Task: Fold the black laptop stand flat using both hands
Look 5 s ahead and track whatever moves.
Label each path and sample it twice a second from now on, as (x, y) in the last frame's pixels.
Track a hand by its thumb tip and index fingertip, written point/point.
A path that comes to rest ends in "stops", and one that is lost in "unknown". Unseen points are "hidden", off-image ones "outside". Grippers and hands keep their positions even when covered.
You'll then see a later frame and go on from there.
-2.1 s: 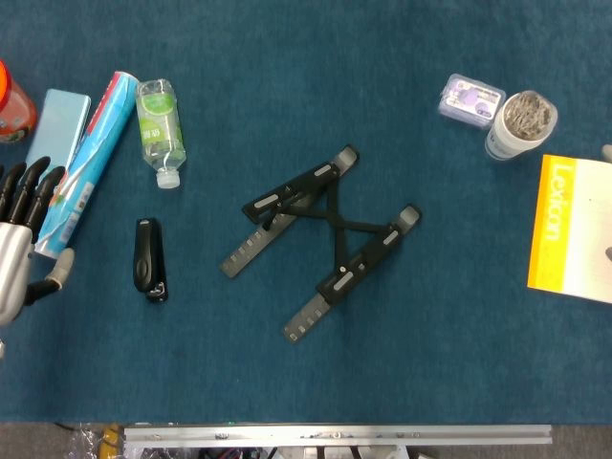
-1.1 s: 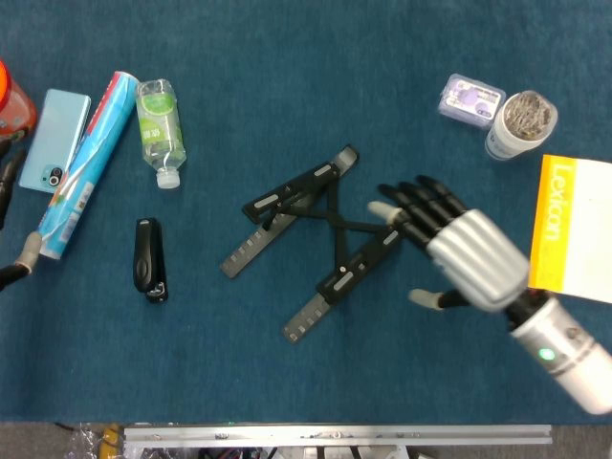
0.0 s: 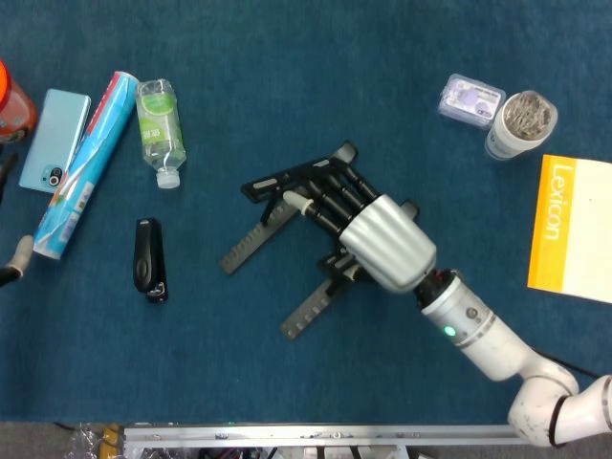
black folding laptop stand: (321, 228) (329, 217) (339, 211) (356, 206) (368, 202) (382, 196) (387, 191) stops
left robot hand: (28, 238)/(16, 155) (31, 241)/(20, 159) (39, 242)/(32, 159) (42, 241)/(35, 159) (43, 242)/(36, 160) (46, 242)/(40, 161) (49, 241)/(44, 160) (49, 239)/(44, 158) (54, 239)/(48, 158) stops
right robot hand: (342, 274)/(286, 195) (370, 221)/(334, 150) (402, 206)/(377, 132) (420, 191)/(401, 113) (433, 181)/(417, 101) (464, 167)/(455, 87) (490, 161)/(487, 81) (505, 167)/(503, 84) (476, 208)/(461, 127) (424, 267)/(389, 193) (427, 263)/(396, 192)

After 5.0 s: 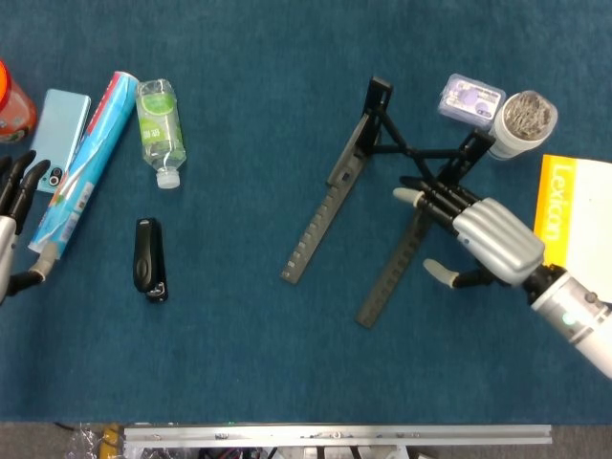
black folding laptop stand: (387, 191) (389, 191) (390, 190) (390, 190) (390, 190) (390, 190) (390, 190) (390, 190) (390, 190) (387, 194) (380, 203)
left robot hand: (53, 244)/(48, 163) (50, 243)/(45, 162) (50, 243)/(45, 162) (38, 246)/(31, 165) (32, 247)/(23, 167) (32, 247)/(22, 167) (32, 248)/(22, 166) (36, 247)/(27, 166) (44, 249)/(37, 168) (50, 251)/(44, 170) (48, 252)/(42, 170)
right robot hand: (427, 263)/(396, 192) (432, 253)/(405, 183) (406, 259)/(376, 187) (353, 252)/(321, 178) (335, 227)/(307, 154) (342, 202)/(319, 129) (356, 205)/(334, 126) (373, 216)/(348, 127) (428, 217)/(414, 108) (452, 234)/(443, 123) (446, 265)/(433, 155)

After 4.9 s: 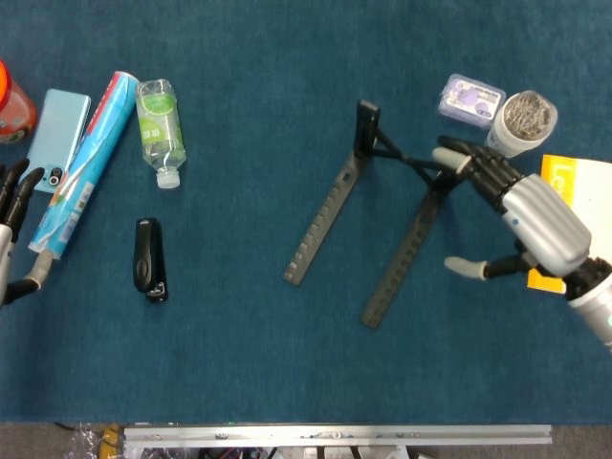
black folding laptop stand: (382, 201) (373, 215) (370, 224) (369, 226) (369, 226) (367, 224) (342, 217) (327, 213) stops
left robot hand: (48, 252)/(42, 170) (49, 249)/(43, 167) (73, 244)/(82, 165) (90, 241)/(105, 163) (88, 243)/(108, 167) (78, 241)/(97, 164) (92, 238)/(119, 166) (148, 239)/(192, 178) (208, 242)/(263, 192) (228, 225)/(278, 175) (244, 214)/(291, 164)
right robot hand: (447, 262)/(435, 152) (437, 283)/(416, 174) (449, 277)/(419, 179) (470, 275)/(409, 208) (457, 255)/(389, 199) (425, 240)/(363, 187) (390, 226)/(329, 174) (382, 221)/(320, 170) (393, 226)/(333, 184) (383, 238)/(326, 199) (374, 244)/(317, 208)

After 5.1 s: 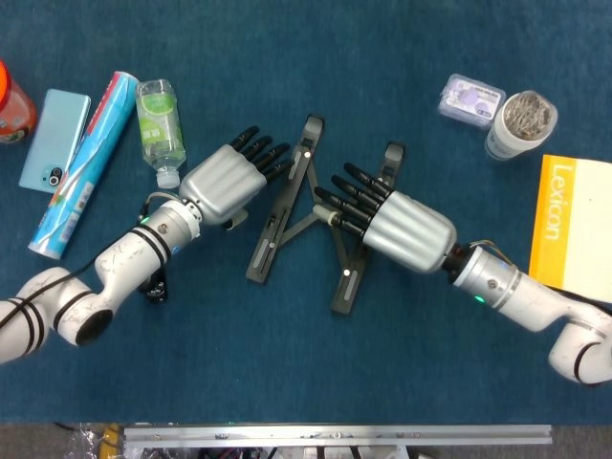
black folding laptop stand: (326, 213) (325, 213) (321, 211) (315, 209) (309, 210) (304, 212) stops
left robot hand: (246, 213)/(293, 163) (250, 209)/(292, 155) (251, 210)/(292, 156) (254, 216)/(296, 161) (256, 225)/(293, 166) (251, 223)/(286, 162) (236, 208)/(272, 147) (198, 171)/(229, 102) (150, 149)/(167, 71) (123, 149)/(137, 65) (124, 151)/(138, 68)
right robot hand: (373, 245)/(316, 209) (368, 247)/(309, 210) (360, 248)/(295, 212) (351, 246)/(285, 210) (337, 243)/(270, 208) (331, 243)/(262, 209) (334, 246)/(262, 210) (348, 256)/(270, 207) (338, 258)/(258, 209) (318, 263)/(235, 233) (330, 262)/(244, 231)

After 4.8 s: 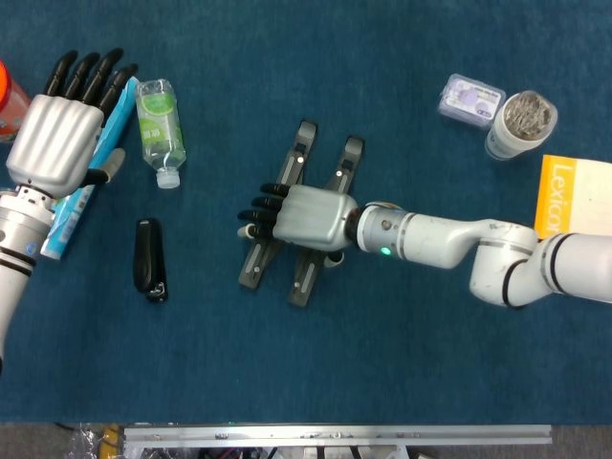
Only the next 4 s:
left robot hand: (121, 151)/(136, 67) (127, 152)/(141, 69) (124, 150)/(136, 66) (125, 151)/(137, 67) (127, 154)/(140, 71) (128, 156)/(140, 72) (117, 150)/(128, 65) (74, 169)/(76, 84) (52, 208)/(45, 121)
right robot hand: (327, 263)/(240, 232) (335, 260)/(249, 228) (329, 259)/(244, 228) (325, 258)/(240, 225) (315, 257)/(236, 225) (311, 250)/(241, 219) (324, 226)/(254, 184) (466, 169)/(427, 91) (596, 188)/(598, 99)

